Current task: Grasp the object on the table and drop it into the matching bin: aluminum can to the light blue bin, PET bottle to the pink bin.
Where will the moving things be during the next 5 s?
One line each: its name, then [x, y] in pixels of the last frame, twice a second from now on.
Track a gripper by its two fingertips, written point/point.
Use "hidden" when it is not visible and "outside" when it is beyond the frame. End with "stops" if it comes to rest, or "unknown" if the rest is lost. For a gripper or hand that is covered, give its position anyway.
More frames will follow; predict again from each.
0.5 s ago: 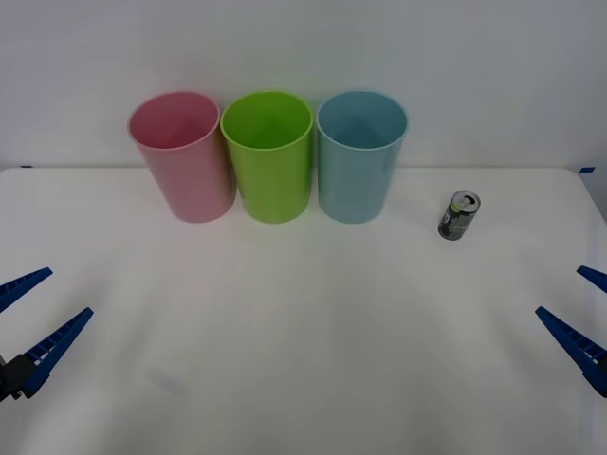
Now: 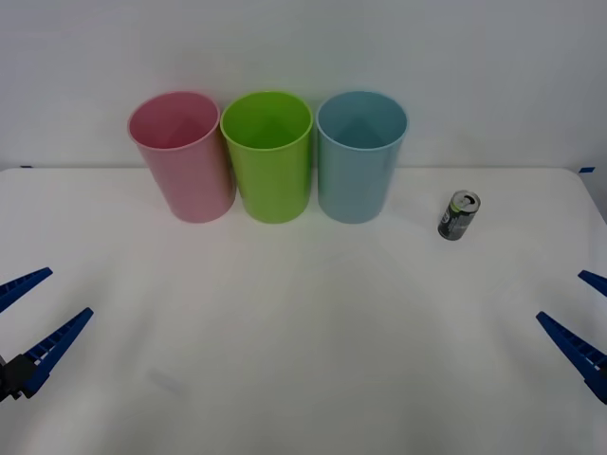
robot's right gripper: [546, 312]/[584, 275] [513, 303]/[556, 276] [482, 291]/[530, 271] [459, 272]/[513, 260] [441, 255]/[495, 249] [435, 235]/[488, 232] [433, 222]/[484, 220] [428, 212]/[477, 211] [427, 210]/[476, 209] [445, 209]/[456, 209] [447, 202]/[450, 202]

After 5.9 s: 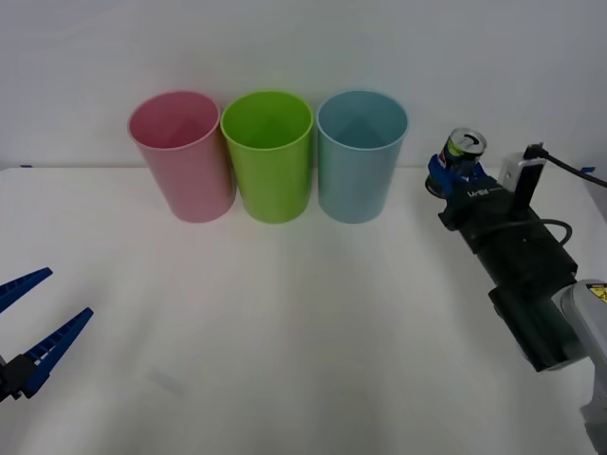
black aluminum can: [455, 163] [453, 124] [426, 90] [387, 70] [369, 65] hidden hidden hidden hidden hidden hidden
robot's right gripper: [443, 152]/[446, 152] [444, 108]/[448, 107] [412, 78]/[415, 78] [369, 58]/[372, 58] [355, 57]/[358, 57] [342, 61]/[380, 57] [354, 73]/[407, 65] [396, 125]/[450, 110] [431, 191]/[483, 168] [464, 267]/[510, 229] [495, 330]/[535, 283]

